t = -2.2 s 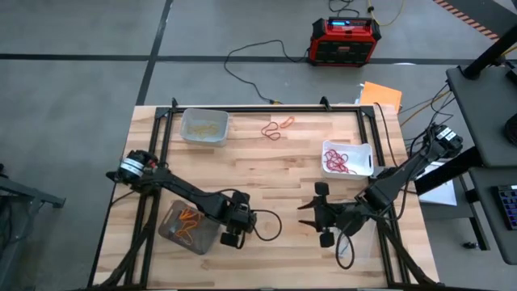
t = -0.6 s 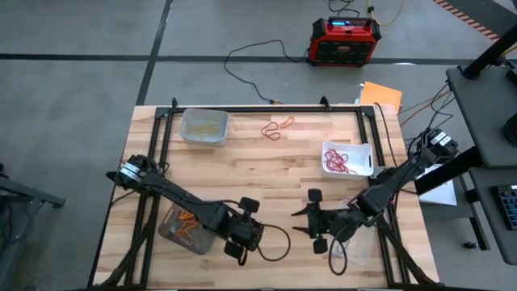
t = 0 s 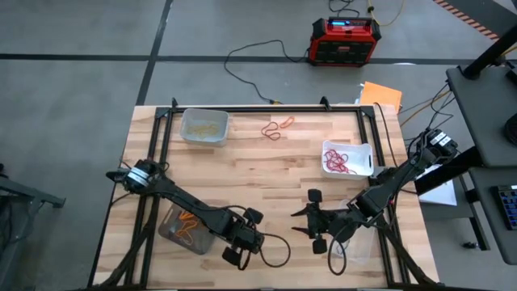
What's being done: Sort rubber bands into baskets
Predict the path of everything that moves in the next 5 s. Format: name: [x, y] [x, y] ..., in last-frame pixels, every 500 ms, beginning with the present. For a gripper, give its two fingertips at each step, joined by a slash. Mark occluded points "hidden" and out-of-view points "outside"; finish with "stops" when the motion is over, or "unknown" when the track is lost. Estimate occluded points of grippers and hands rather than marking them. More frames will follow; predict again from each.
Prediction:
robot's left gripper: [252, 239]/[252, 240] [254, 236]/[251, 241] [251, 237]/[251, 237] [253, 235]/[253, 235] [234, 227]/[234, 227] [192, 233]/[192, 234] [188, 238]/[188, 238] [189, 235]/[189, 237] [189, 231]/[188, 238] [228, 206]/[226, 210] [236, 142]/[236, 146]
robot's right gripper: [293, 227]/[292, 217] [293, 227]/[292, 217] [293, 227]/[292, 217] [293, 227]/[292, 217] [293, 227]/[292, 217] [287, 216]/[287, 205] [282, 202]/[283, 193] [282, 204]/[283, 194] [281, 198]/[282, 188] [275, 150]/[279, 143] [275, 124]/[280, 118]

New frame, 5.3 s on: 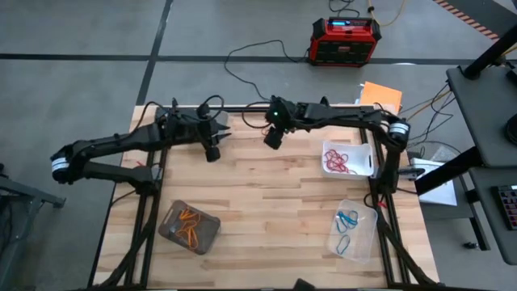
red rubber band: hidden hidden [271, 131] [273, 132] hidden hidden hidden hidden hidden [333, 157] [332, 156]
robot's left gripper: [230, 129]/[231, 133] [231, 119]/[232, 124] [227, 104]/[229, 108] [231, 103]/[233, 107] [231, 103]/[233, 107] [231, 103]/[233, 107] [231, 104]/[233, 108] [231, 105]/[232, 109] [231, 105]/[232, 109] [230, 107]/[232, 111] [236, 118]/[237, 122]
robot's right gripper: [271, 129]/[274, 123] [265, 133]/[269, 128] [264, 138]/[269, 132] [266, 136]/[267, 135] [270, 131]/[270, 131] [297, 126]/[297, 126] [329, 149]/[329, 149] [345, 161]/[346, 161] [344, 163]/[344, 163] [336, 160]/[339, 156] [303, 127]/[308, 122]

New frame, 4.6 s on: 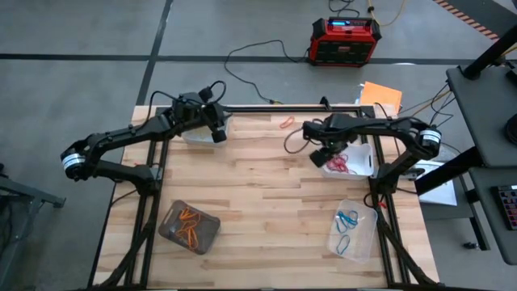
orange rubber band: [287, 122] [287, 122] [287, 122] [287, 122] [287, 122] hidden hidden hidden [260, 192] [258, 193] [255, 189]
robot's left gripper: [232, 109]/[233, 113] [236, 118]/[237, 122] [235, 119]/[235, 123] [231, 117]/[232, 122] [231, 118]/[232, 122] [231, 120]/[232, 124] [234, 131]/[234, 135] [244, 157]/[243, 161] [249, 170]/[247, 178] [258, 183]/[255, 194] [260, 186]/[258, 193]
robot's right gripper: [331, 157]/[336, 153] [299, 121]/[305, 116] [277, 119]/[282, 115] [278, 125]/[283, 121] [280, 127]/[283, 125] [277, 132]/[277, 132] [267, 140]/[267, 140] [265, 162]/[265, 162] [261, 183]/[261, 183] [259, 194]/[259, 194] [257, 190]/[257, 190]

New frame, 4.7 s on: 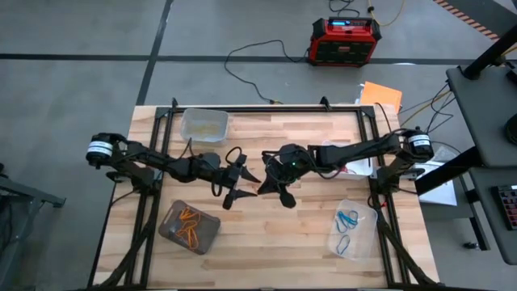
orange rubber band: [256, 191] [254, 188] [248, 187] [239, 188] hidden [194, 219] [193, 222] stops
robot's left gripper: [261, 184]/[257, 195] [258, 190]/[258, 191] [256, 191]/[256, 191] [238, 191]/[238, 191] [201, 207]/[201, 207] [183, 223]/[183, 223] [187, 217]/[187, 220] [215, 204]/[214, 211] [212, 187]/[211, 192] [200, 177]/[200, 181] [201, 170]/[201, 175]
robot's right gripper: [258, 193]/[258, 193] [258, 189]/[258, 189] [255, 177]/[256, 170] [265, 180]/[266, 169] [276, 180]/[277, 169] [276, 180]/[277, 169] [276, 181]/[277, 169] [283, 188]/[282, 176] [303, 190]/[300, 176] [321, 188]/[318, 175] [335, 183]/[332, 170]

